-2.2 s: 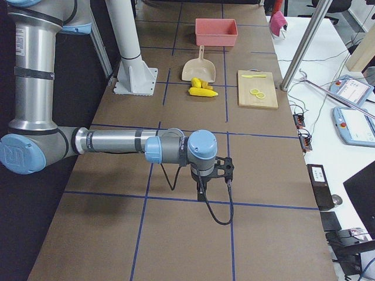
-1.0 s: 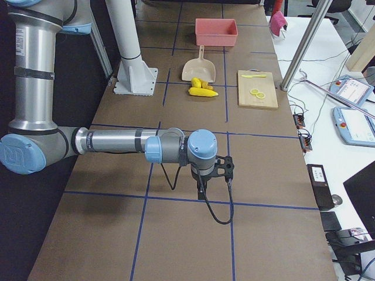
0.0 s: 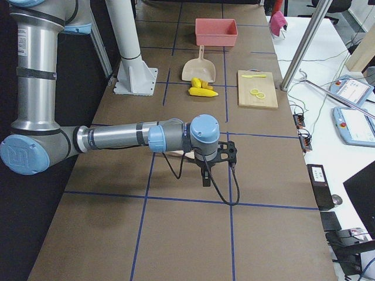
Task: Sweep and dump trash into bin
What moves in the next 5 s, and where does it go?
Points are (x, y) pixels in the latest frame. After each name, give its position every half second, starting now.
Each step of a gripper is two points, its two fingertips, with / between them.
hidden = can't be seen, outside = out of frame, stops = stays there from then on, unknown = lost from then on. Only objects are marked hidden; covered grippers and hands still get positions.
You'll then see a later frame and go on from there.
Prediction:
beige hand brush with black bristles: (193, 156) (193, 156) (193, 156) (193, 156) (193, 156) (193, 156) (193, 156) (193, 156) (193, 156) (193, 155) (196, 149)
robot's left gripper: outside outside (225, 4)/(217, 8) (226, 8)/(217, 12) (225, 10)/(217, 14) (224, 11)/(216, 15) stops
robot's right gripper: (206, 160)/(206, 180) (206, 153)/(206, 173) (204, 137)/(201, 155) (192, 133)/(187, 149) (183, 140)/(179, 155) (182, 144)/(177, 158) (179, 146)/(176, 159) (179, 146)/(176, 158) (179, 147)/(176, 159) (178, 151)/(176, 157) (179, 151)/(178, 155)

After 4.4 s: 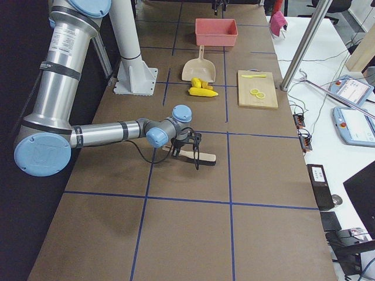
beige hand brush with black bristles: (193, 156) (195, 150) (198, 144) (200, 138) (202, 128) (203, 118) (204, 116) stops
robot's left gripper: (225, 10)/(217, 15) (225, 12)/(217, 17) (224, 14)/(214, 18) (220, 21)/(208, 23) (214, 33)/(201, 34) (213, 40)/(201, 41) (211, 46)/(199, 46) (211, 49)/(199, 50) (208, 53)/(197, 53) (207, 55)/(197, 55) (206, 55)/(202, 55)
robot's right gripper: (178, 150)/(176, 158) (179, 152)/(178, 156) (182, 144)/(181, 148) (187, 125)/(185, 128) (188, 113)/(187, 117) (187, 111)/(186, 115) stops

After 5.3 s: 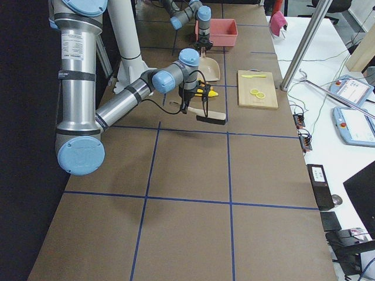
beige hand brush with black bristles: (203, 114) (200, 110) (198, 105) (198, 102) (199, 101) (200, 99) (198, 94) (198, 89) (197, 85) (196, 81) (196, 77)
yellow corn cob: (203, 92) (203, 92) (203, 92) (203, 92) (203, 92) (203, 92) (203, 89) (202, 85) (202, 82) (201, 78) (200, 74)
yellow lumpy toy vegetable: hidden hidden (196, 83) (196, 83) (196, 83) (196, 83) (196, 81) (195, 80) (194, 77) (193, 73) (193, 69)
orange-brown toy ginger root: (206, 85) (206, 85) (206, 85) (206, 85) (206, 85) (206, 85) (207, 84) (208, 81) (210, 79) (212, 76) (214, 74)
robot's right gripper: (186, 109)/(185, 113) (185, 108)/(184, 111) (183, 100)/(182, 104) (181, 95)/(180, 98) (185, 94)/(184, 97) (186, 97)/(185, 100) (183, 93)/(183, 95) (183, 88)/(183, 91) (182, 82)/(183, 85) (182, 79)/(183, 81) (182, 76)/(183, 79)

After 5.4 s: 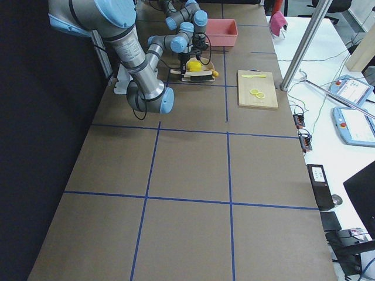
beige hand brush with black bristles: (195, 75) (196, 74) (197, 74) (200, 73) (205, 71) (210, 75) (215, 81) (221, 90) (223, 97) (223, 101) (222, 103)
beige dustpan: (199, 67) (200, 68) (201, 68) (202, 67) (203, 66) (206, 62) (210, 56) (219, 39) (226, 18) (228, 1) (223, 1)
yellow corn cob: (199, 73) (200, 72) (200, 71) (201, 71) (203, 71) (206, 68) (211, 63) (219, 43) (225, 19) (226, 2) (223, 2)
yellow lumpy toy vegetable: (194, 66) (196, 66) (197, 67) (198, 66) (199, 65) hidden hidden hidden hidden (219, 1) hidden
orange-brown toy ginger root: (213, 72) (214, 71) (214, 70) (213, 69) (212, 67) (215, 63) (220, 58) (228, 38) hidden hidden hidden
robot's left gripper: (201, 53)/(197, 53) (203, 55)/(198, 55) (205, 57)/(201, 57) (205, 56)/(201, 56) (204, 57)/(200, 57) (205, 55)/(201, 54) (208, 49)/(204, 49) (212, 33)/(208, 33) (216, 13)/(212, 14) outside outside
robot's right gripper: (182, 75)/(182, 77) (182, 75)/(182, 77) (183, 74)/(184, 76) (186, 71)/(186, 74) (190, 70)/(191, 72) (195, 72)/(195, 75) (200, 81)/(200, 84) (203, 88)/(203, 91) (207, 96)/(206, 100) (204, 99)/(204, 103) (203, 100)/(203, 104)

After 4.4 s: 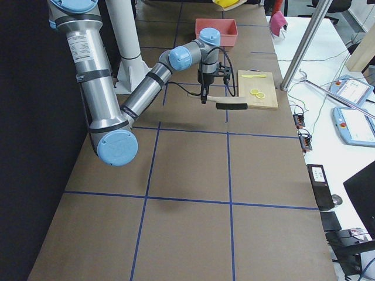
beige hand brush with black bristles: (223, 101) (222, 103) (221, 104) (220, 105) (218, 107) (214, 110) (211, 114) (208, 123) (206, 133) (202, 144) (199, 154)
beige dustpan: (229, 1) (224, 1) (221, 1) (219, 3) (217, 3) (216, 2) (215, 2) (216, 4) (216, 7) (214, 14) (211, 21)
yellow corn cob: (227, 2) (223, 2) (220, 3) (217, 4) (216, 12) (215, 23) (215, 33) stops
yellow lumpy toy vegetable: (219, 1) hidden hidden (210, 1) hidden hidden hidden hidden hidden hidden hidden
robot's left gripper: outside outside outside outside outside outside outside outside outside outside/(205, 1) (207, 7)/(203, 8)
robot's right gripper: (204, 99)/(204, 103) (204, 100)/(203, 104) (202, 102)/(201, 105) (201, 102)/(201, 105) (201, 102)/(201, 106) (197, 108)/(197, 112) (193, 111)/(192, 115) (190, 117)/(189, 121) (188, 127)/(188, 131) (187, 143)/(186, 147) (183, 149)/(182, 153)

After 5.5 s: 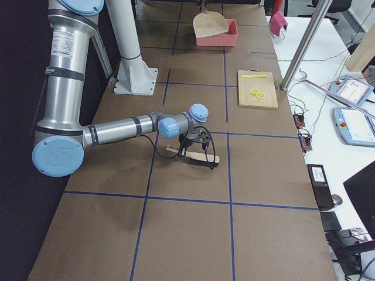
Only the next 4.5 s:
beige dustpan: (210, 23) (209, 24) (208, 26) (208, 29) (209, 36) (208, 48) (207, 59) (203, 65) (202, 66) (201, 67)
robot's left gripper: (206, 9)/(201, 10) (205, 9)/(201, 10) (205, 10)/(200, 11) (204, 14)/(200, 15) (208, 25)/(204, 25) (208, 35)/(204, 35) (210, 45)/(206, 45) (206, 51)/(202, 51) stops
robot's right gripper: (180, 152)/(179, 156) (180, 153)/(179, 158) (182, 149)/(180, 160) (194, 140)/(191, 154) (209, 134)/(206, 150) (217, 130)/(214, 146) (221, 133)/(221, 150) (222, 141)/(223, 159) stops

